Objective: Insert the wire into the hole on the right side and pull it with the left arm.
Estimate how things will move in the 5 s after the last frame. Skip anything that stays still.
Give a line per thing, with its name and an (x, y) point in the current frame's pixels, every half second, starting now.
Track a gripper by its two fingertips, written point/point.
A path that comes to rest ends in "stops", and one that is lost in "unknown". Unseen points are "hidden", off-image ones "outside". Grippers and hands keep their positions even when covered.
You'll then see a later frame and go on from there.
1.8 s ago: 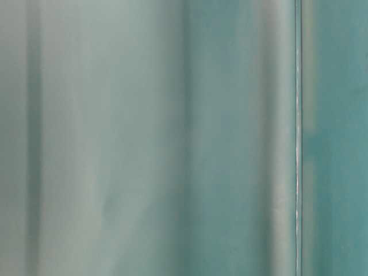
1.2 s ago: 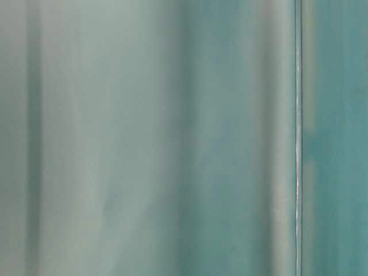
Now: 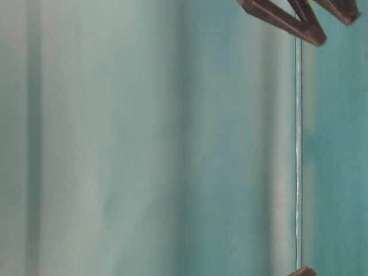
thin white wire: hidden hidden hidden hidden hidden hidden hidden (335, 68) (324, 64) (319, 57) (335, 46)
right gripper: (322, 43)/(353, 21) (352, 60)/(367, 40) (367, 69)/(367, 51) (367, 76)/(367, 58) (367, 79)/(367, 65) (367, 76)/(367, 71) (367, 78)/(367, 77) (345, 79)/(348, 78) (320, 71)/(324, 70) (316, 55)/(320, 54) (331, 25)/(336, 23)
left gripper: (311, 269)/(335, 275) (332, 253)/(355, 268) (348, 241)/(367, 252) (347, 239)/(367, 250) (347, 238)/(367, 250) (347, 238)/(367, 249) (343, 236)/(366, 248) (326, 232)/(347, 245) (308, 225)/(327, 238) (324, 226)/(344, 242) (342, 243)/(352, 248)

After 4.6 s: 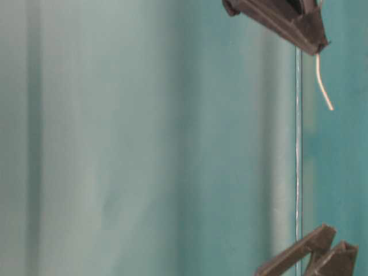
thin white wire: (320, 56) (338, 44) hidden hidden hidden hidden hidden hidden hidden hidden hidden
right gripper: (316, 52)/(320, 51) (334, 19)/(339, 17) outside outside outside outside outside outside outside outside outside
left gripper: (330, 227)/(350, 244) (344, 247)/(352, 248) (367, 229)/(367, 244) outside outside outside outside outside outside outside outside

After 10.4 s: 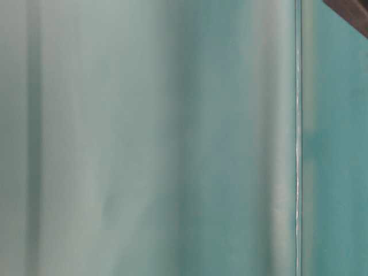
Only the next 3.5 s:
right gripper: outside outside outside outside outside (306, 67)/(339, 63) (298, 49)/(321, 45) (280, 24)/(296, 17)

